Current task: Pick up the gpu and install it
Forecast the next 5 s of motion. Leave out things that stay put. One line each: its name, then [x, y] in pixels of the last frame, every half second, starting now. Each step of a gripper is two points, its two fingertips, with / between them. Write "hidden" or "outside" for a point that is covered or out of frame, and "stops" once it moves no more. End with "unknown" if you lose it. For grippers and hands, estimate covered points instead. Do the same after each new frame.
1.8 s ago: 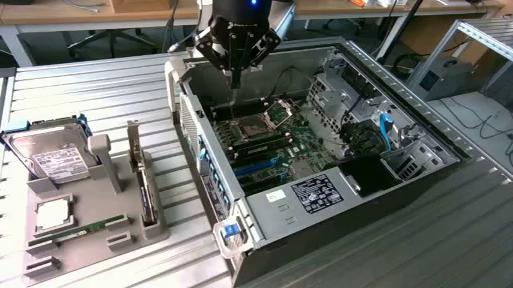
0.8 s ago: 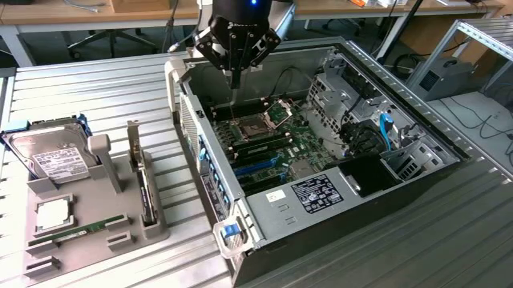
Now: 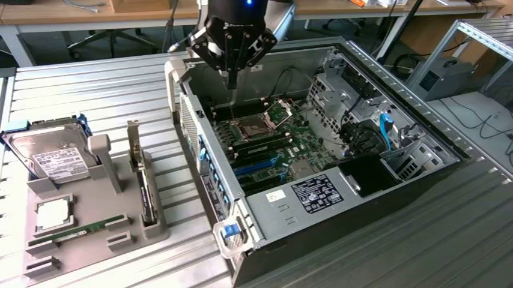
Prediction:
gripper: [231, 85]/[230, 85] [227, 86]/[227, 86] [221, 87]/[220, 87] [217, 87]/[216, 87] [211, 88]/[210, 88] [204, 90]/[203, 90] [196, 91]/[195, 91] [188, 92]/[188, 92] [182, 93]/[181, 93] [175, 94]/[174, 94] [170, 95]/[170, 95]

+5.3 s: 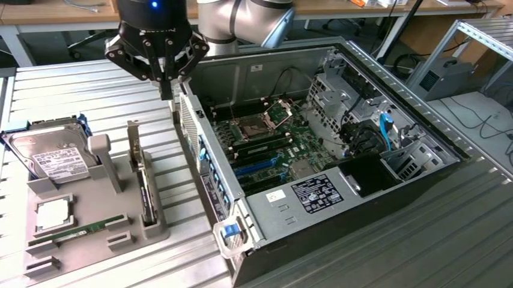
gripper: [168, 96]/[167, 96] [164, 96]/[163, 96] [161, 97]/[160, 97] [157, 97]/[157, 97] [153, 98]/[153, 98] [149, 99]/[148, 99] [141, 100]/[140, 100] [131, 102]/[130, 102] [124, 103]/[124, 103] [122, 103]/[121, 103] [120, 105]/[120, 105]

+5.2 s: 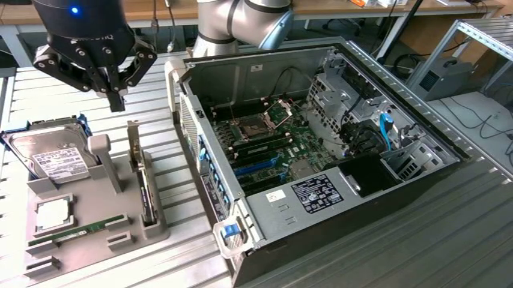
gripper: [120, 107]/[119, 107] [118, 111]/[118, 111] [117, 116]/[116, 116] [116, 122]/[116, 123] [117, 129]/[116, 129] [117, 132]/[116, 132] [117, 132]/[116, 132] [117, 132]/[116, 132] [123, 131]/[110, 133] [131, 129]/[101, 134] [132, 129]/[100, 134]

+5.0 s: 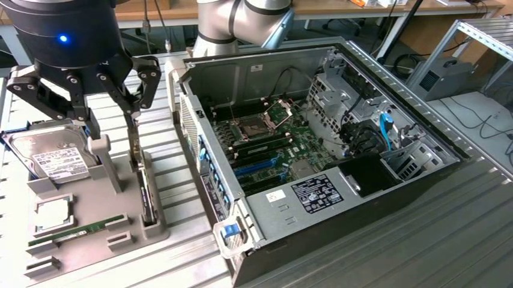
gripper: [132, 129]/[100, 134] [133, 132]/[102, 138] [135, 137]/[104, 142] [136, 142]/[106, 148] [138, 149]/[109, 155] [140, 155]/[112, 160] [141, 158]/[113, 164] [142, 162]/[115, 167] [143, 165]/[116, 170] stops

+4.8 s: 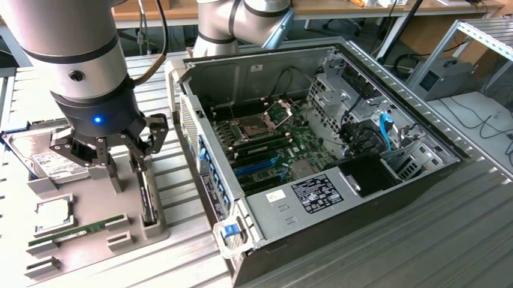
gripper: [144, 167]/[117, 172] [144, 167]/[117, 172] [145, 166]/[119, 172] [150, 165]/[124, 171] [153, 164]/[127, 170] [153, 164]/[127, 170] [153, 166]/[128, 172] [154, 168]/[128, 174] stops

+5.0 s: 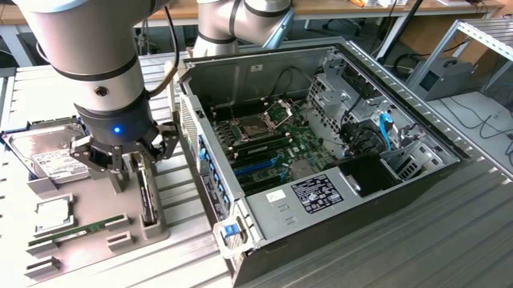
gripper: [155, 171]/[130, 177] [155, 172]/[130, 177] [155, 173]/[130, 178] [156, 175]/[131, 180] [156, 176]/[132, 182] [156, 178]/[132, 184] [157, 180]/[133, 185] [156, 181]/[132, 186] stops

